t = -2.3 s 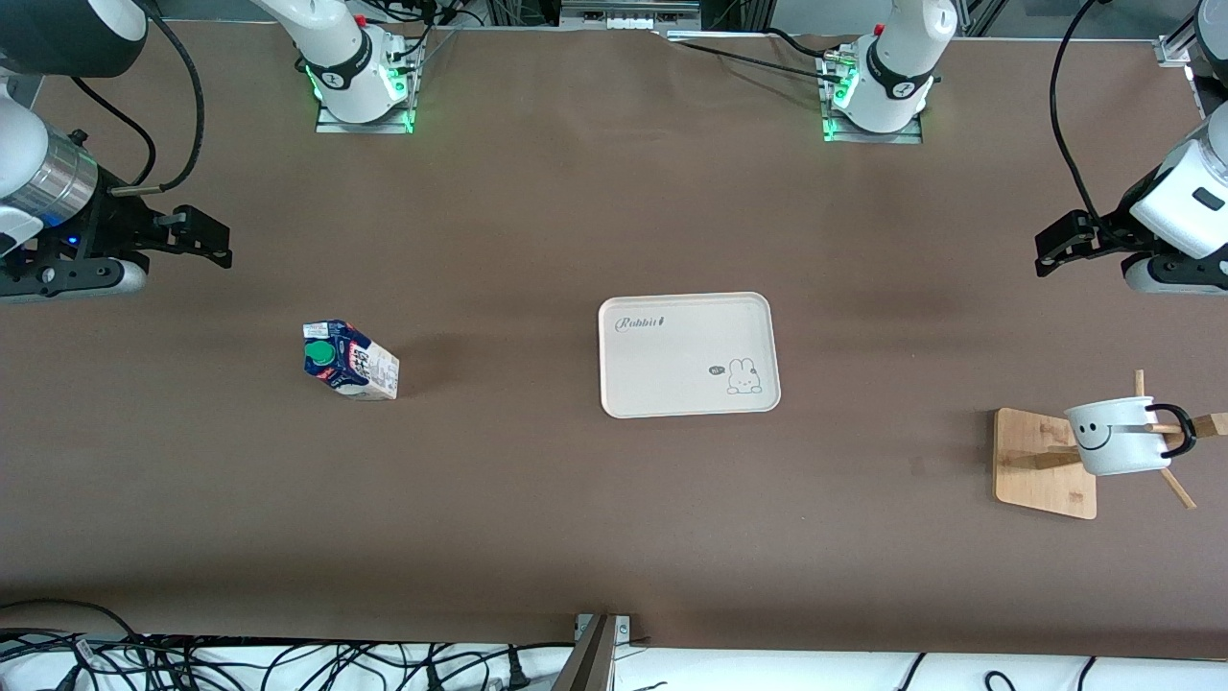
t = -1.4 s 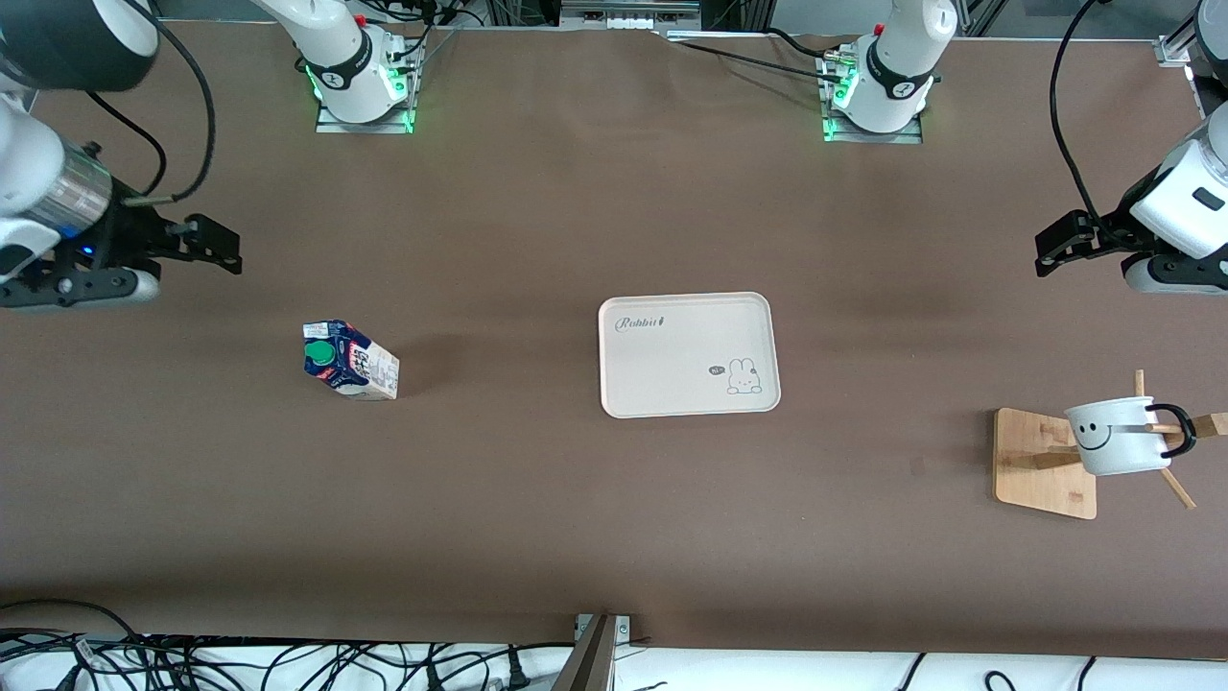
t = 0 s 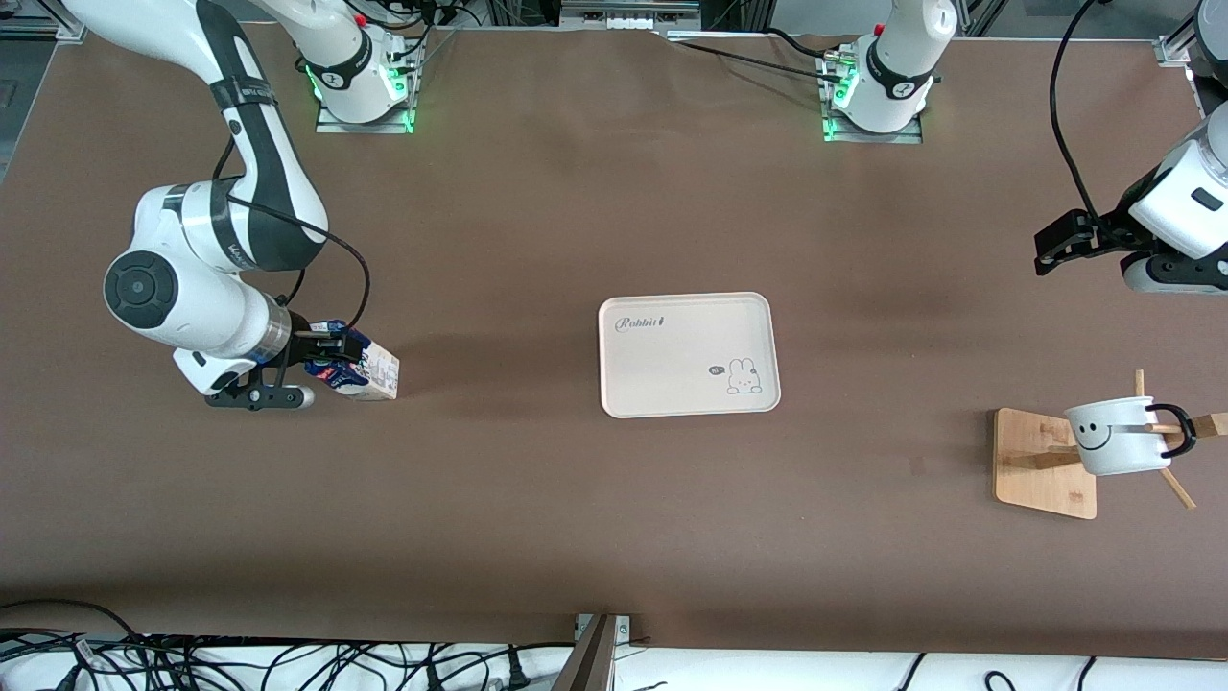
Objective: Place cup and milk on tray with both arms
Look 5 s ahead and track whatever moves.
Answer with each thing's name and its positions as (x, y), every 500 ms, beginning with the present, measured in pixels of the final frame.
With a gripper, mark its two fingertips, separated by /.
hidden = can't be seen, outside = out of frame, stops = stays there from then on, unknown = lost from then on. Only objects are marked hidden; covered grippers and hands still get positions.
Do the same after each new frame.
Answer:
blue and white milk carton: (351, 361) (356, 362) (361, 363) (360, 361) (383, 344) (448, 335) (524, 336) (600, 337) (628, 337) stops
robot's left gripper: (1040, 268)/(1118, 270) (1039, 268)/(1118, 270) (1039, 268)/(1117, 270) (1039, 268)/(1117, 270) (1041, 269)/(1120, 271) (1041, 300)/(1121, 303) (1073, 353)/(1143, 338) (1078, 403)/(1120, 368) (1090, 421)/(1112, 387) (1087, 424)/(1099, 390) (1085, 426)/(1092, 400)
robot's right gripper: (302, 355)/(352, 356) (311, 355)/(346, 356) (327, 350)/(361, 351) (334, 349)/(356, 350) (334, 331)/(357, 332) (454, 303)/(476, 301) (587, 301)/(610, 298) (605, 315)/(628, 312) (608, 321)/(637, 317) (602, 318)/(659, 317) (492, 323)/(556, 325)

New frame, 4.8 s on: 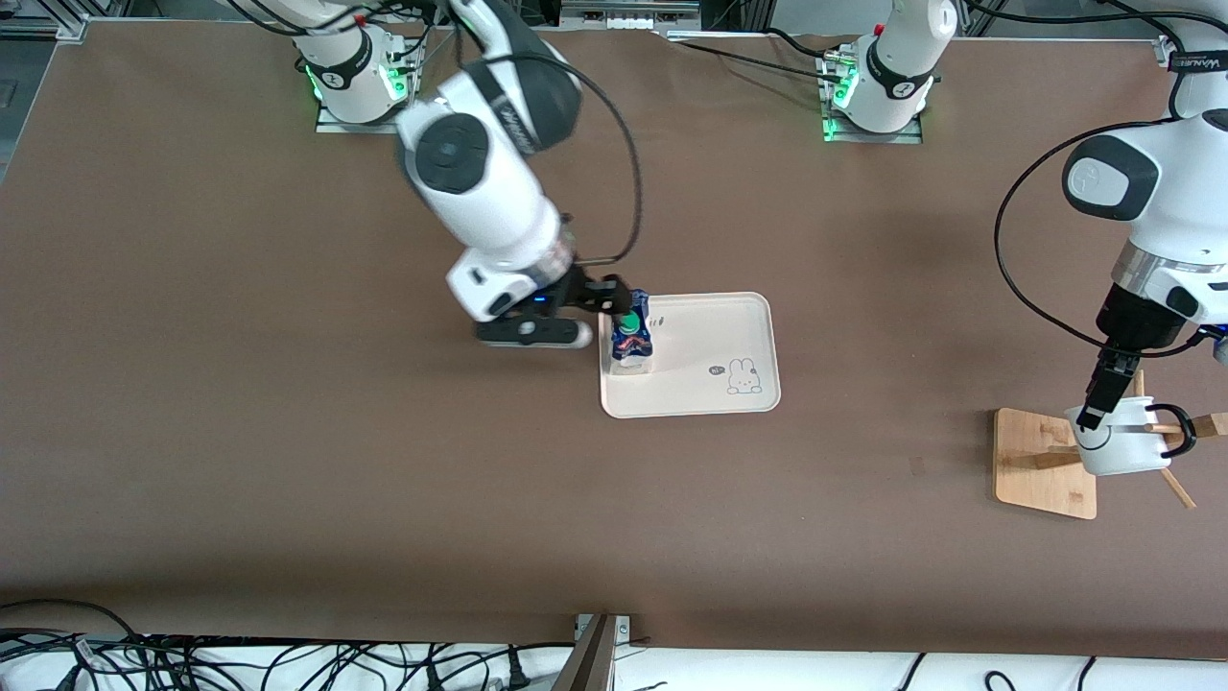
white smiley mug: (1124, 436) (1124, 436) (1124, 432) (1124, 432) (1105, 436) (1074, 435) (1035, 433) hidden hidden hidden hidden
robot's left gripper: (1086, 425)/(1095, 395) (1084, 426)/(1088, 409) (1088, 426)/(1089, 422) (1088, 427)/(1089, 424) (1072, 429)/(1073, 426) (1040, 426)/(1042, 424) (988, 420)/(991, 418) (974, 387)/(979, 385) (909, 313)/(914, 312) (874, 236)/(879, 235) (798, 271)/(804, 271)
robot's right gripper: (556, 318)/(617, 320) (384, 320)/(452, 322) (254, 273)/(323, 274) (148, 245)/(220, 241) (137, 217)/(212, 212) (130, 218)/(205, 213) (106, 214)/(184, 211) stops

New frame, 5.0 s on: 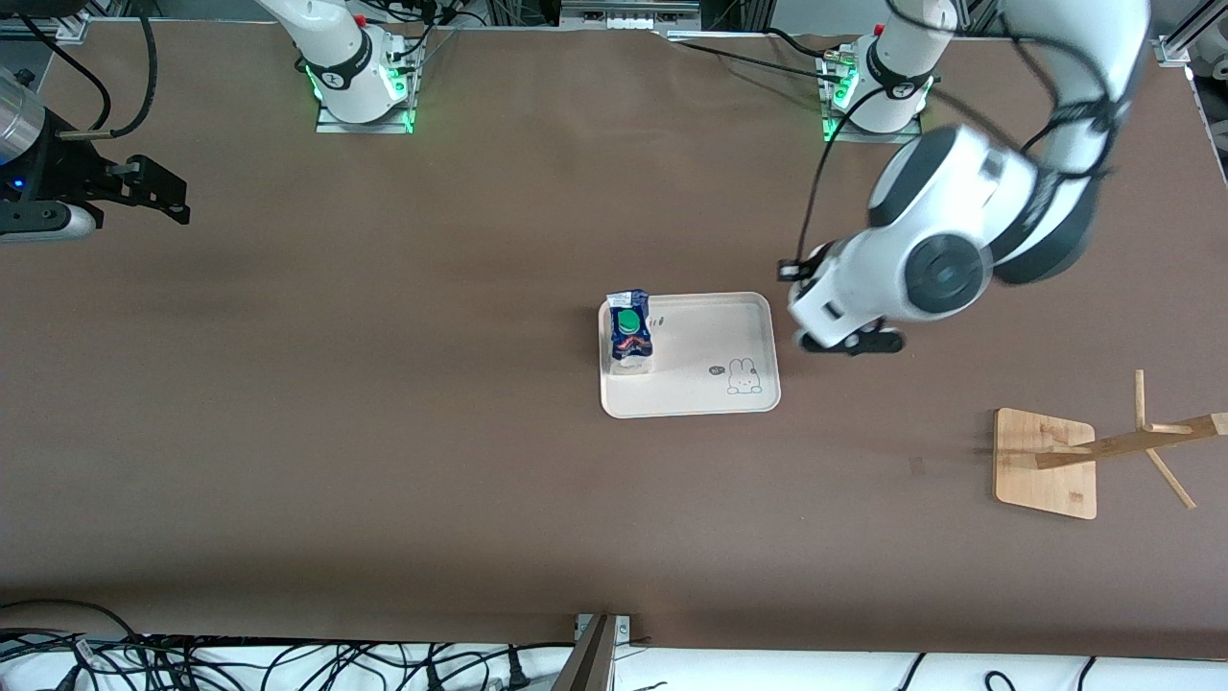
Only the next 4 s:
robot's left gripper: (807, 267)/(812, 267) (730, 303)/(734, 302) (717, 313)/(721, 312) (709, 322)/(723, 320) (704, 333)/(753, 324) (805, 311)/(871, 320) (936, 279)/(1014, 298) (1038, 244)/(1119, 251) (1026, 251)/(1104, 258)

